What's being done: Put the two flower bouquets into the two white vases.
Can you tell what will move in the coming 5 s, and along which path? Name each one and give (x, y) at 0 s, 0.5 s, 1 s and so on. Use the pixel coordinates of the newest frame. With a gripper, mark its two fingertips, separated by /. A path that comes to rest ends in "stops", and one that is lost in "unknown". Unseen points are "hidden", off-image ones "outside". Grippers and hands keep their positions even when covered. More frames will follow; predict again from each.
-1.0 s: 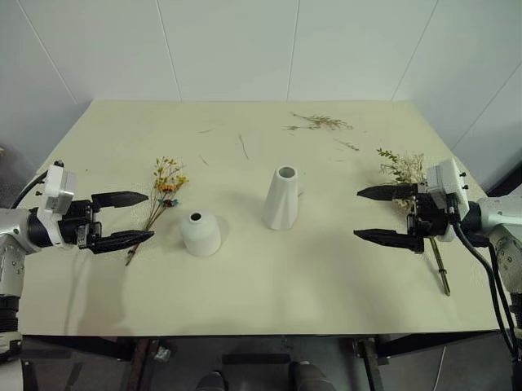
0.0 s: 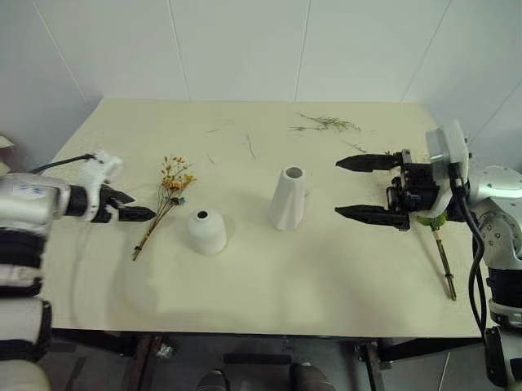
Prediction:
yellow, orange and teal flower bouquet: (166, 200) (161, 201) (158, 203) (140, 202) (117, 75) (132, 73) (160, 94) (175, 108) (183, 121) (186, 137) (205, 160)
left gripper: (135, 200)/(156, 215) (146, 217)/(160, 226) (151, 229)/(156, 233) (132, 226)/(135, 230) (137, 125)/(140, 127) (165, 134)/(169, 137) (188, 155)/(192, 158) (198, 172)/(202, 175) (203, 183)/(208, 186) (205, 193)/(209, 195) (183, 189)/(199, 213)
right gripper: (335, 164)/(334, 209) (339, 178)/(339, 224) (338, 202)/(339, 246) (338, 200)/(338, 245) (342, 193)/(339, 235) (352, 185)/(344, 224) (353, 182)/(343, 221) (354, 180)/(342, 218) (354, 178)/(340, 216) stops

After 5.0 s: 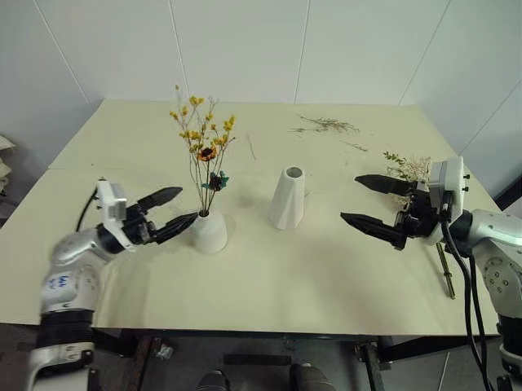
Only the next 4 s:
yellow, orange and teal flower bouquet: (205, 160) (203, 160) (192, 162) stops
cream and pink leafy bouquet: (424, 206) (423, 205) (413, 201) (425, 118) (436, 34) (343, 48) (312, 63) (305, 73) (299, 83)
left gripper: (183, 189)/(199, 213) (175, 207)/(170, 242) (181, 207)/(175, 247) (176, 198)/(172, 236) (171, 188)/(170, 225) (170, 166)/(174, 198) (167, 165)/(173, 196) (168, 172)/(175, 204) (169, 180)/(177, 212)
right gripper: (354, 179)/(340, 214) (436, 220)/(418, 226) (418, 240)/(414, 245) (405, 158)/(400, 163) (392, 77)/(387, 80) (309, 99)/(304, 104) (285, 118)/(280, 123) (280, 133)/(276, 138) (276, 147)/(272, 152)

